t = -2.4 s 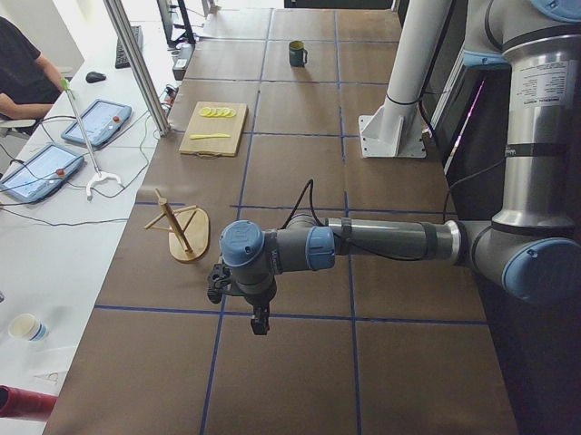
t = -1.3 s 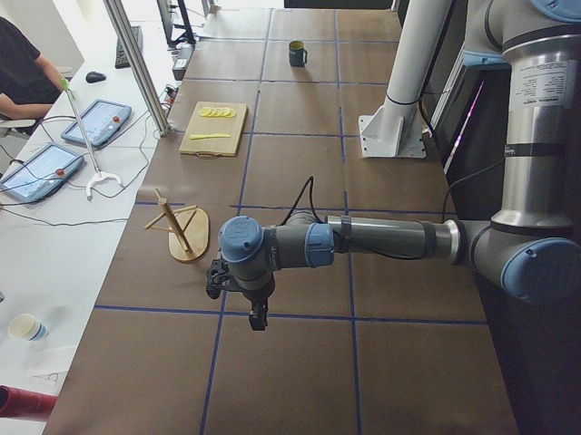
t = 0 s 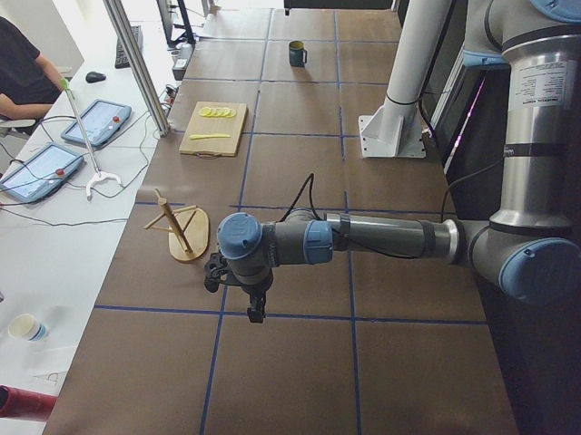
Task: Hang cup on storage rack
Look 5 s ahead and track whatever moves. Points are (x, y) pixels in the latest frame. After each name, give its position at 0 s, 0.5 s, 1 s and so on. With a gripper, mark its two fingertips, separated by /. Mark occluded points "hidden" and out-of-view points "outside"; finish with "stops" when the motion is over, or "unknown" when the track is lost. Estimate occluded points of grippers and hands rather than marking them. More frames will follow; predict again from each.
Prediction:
dark mug with yellow interior: (297, 53) (297, 53) (297, 53) (297, 53) (297, 53) (296, 52) (287, 40) (280, 56) (285, 98) (286, 112) (288, 122)
robot's right gripper: (288, 17)/(289, 11) (294, 33)/(296, 27) (296, 42)/(298, 35) (295, 47)/(296, 40) (296, 50)/(297, 44) (295, 47)/(295, 47) (287, 33)/(288, 33) (283, 50)/(283, 49) (289, 92)/(289, 91) (295, 111)/(296, 111) (294, 119)/(294, 118)

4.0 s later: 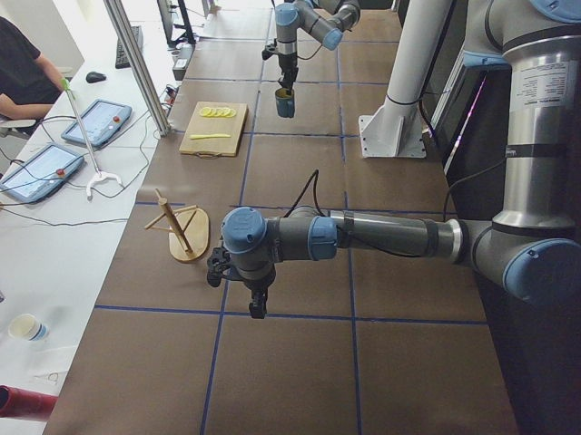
dark mug with yellow interior: (285, 102) (286, 113) (288, 123) (289, 129) stops
robot's left gripper: (263, 311)/(267, 278) (263, 313)/(268, 280) (263, 311)/(267, 278) (262, 311)/(267, 278) (258, 295)/(265, 263) (266, 239)/(279, 212) (274, 179)/(289, 159) (280, 138)/(298, 125) (278, 130)/(296, 118) (285, 138)/(302, 126) (293, 141)/(310, 130)
robot's right gripper: (289, 95)/(290, 95) (296, 112)/(296, 111) (293, 119)/(294, 119) (291, 122)/(295, 118) (285, 118)/(295, 109) (270, 94)/(282, 87) (259, 69)/(269, 63) (254, 48)/(262, 42) (255, 39)/(261, 32) stops

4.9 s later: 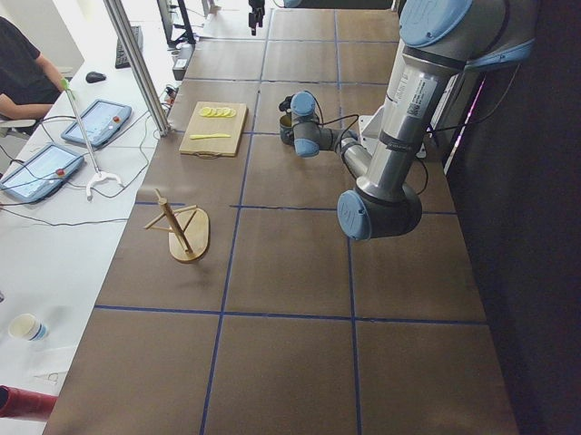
dark mug with yellow interior: (290, 130) (289, 129) (288, 128) (283, 125) (266, 116) (249, 106) (222, 111) (200, 120) (183, 131) (168, 143) (155, 157)
robot's left gripper: (293, 140)/(310, 129) (290, 142)/(307, 132) (290, 144)/(305, 134) (295, 139)/(299, 137) (286, 125)/(290, 122) (263, 117)/(265, 112) (238, 116)/(239, 111) (218, 120)/(217, 114) (201, 126)/(199, 121) (186, 132)/(182, 127) (171, 143)/(166, 139)
robot's right gripper: (255, 37)/(261, 29) (255, 37)/(261, 29) (254, 36)/(260, 29) (254, 35)/(260, 27) (254, 27)/(260, 20) (264, 12)/(266, 5) (275, 5)/outside (275, 1)/outside stops

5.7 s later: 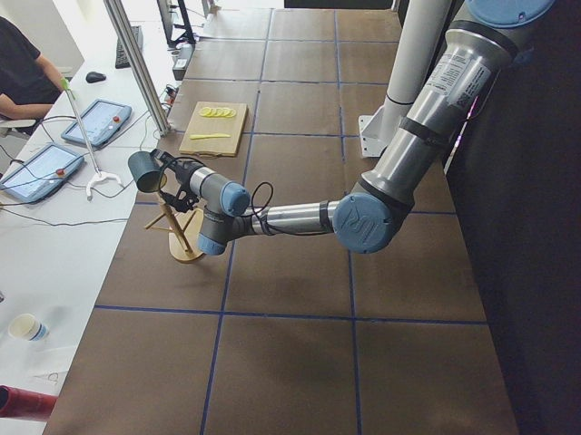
dark mug with yellow interior: (146, 171) (145, 166) (143, 162) (143, 168) (143, 174) (144, 178) (147, 180) (150, 184) (154, 188) (159, 190) (164, 191)
robot's left gripper: (162, 158)/(157, 154) (161, 153)/(156, 150) (158, 149)/(154, 145) (157, 157)/(152, 153) (157, 162)/(152, 159) (157, 163)/(153, 160) (160, 166)/(155, 163) (162, 168)/(157, 165) (168, 174)/(163, 171) (172, 175)/(167, 172) (178, 176)/(174, 173)

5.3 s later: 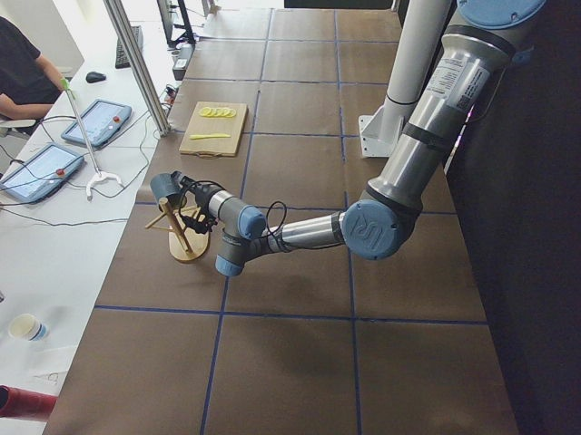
robot's left gripper: (182, 179)/(177, 176) (183, 181)/(179, 178) (183, 183)/(179, 180) (183, 183)/(179, 180) (184, 184)/(178, 181) (189, 188)/(170, 178) (191, 187)/(170, 174) (204, 181)/(183, 166) (191, 179)/(173, 151) (192, 213)/(186, 177) (177, 253)/(180, 217)

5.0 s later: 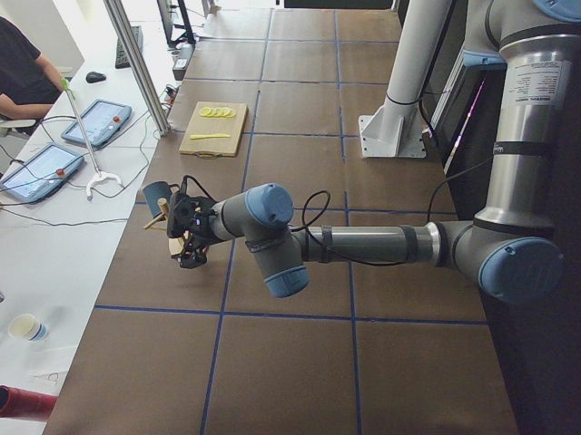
robot's left gripper: (175, 255)/(179, 219) (171, 303)/(180, 270) (199, 335)/(210, 303) (232, 331)/(240, 299) (239, 334)/(245, 301) (240, 329)/(246, 295) stops
robot's right gripper: (278, 7)/outside (278, 7)/outside (278, 7)/outside (279, 9)/(279, 2) (284, 7)/(284, 2) (289, 5)/outside stops

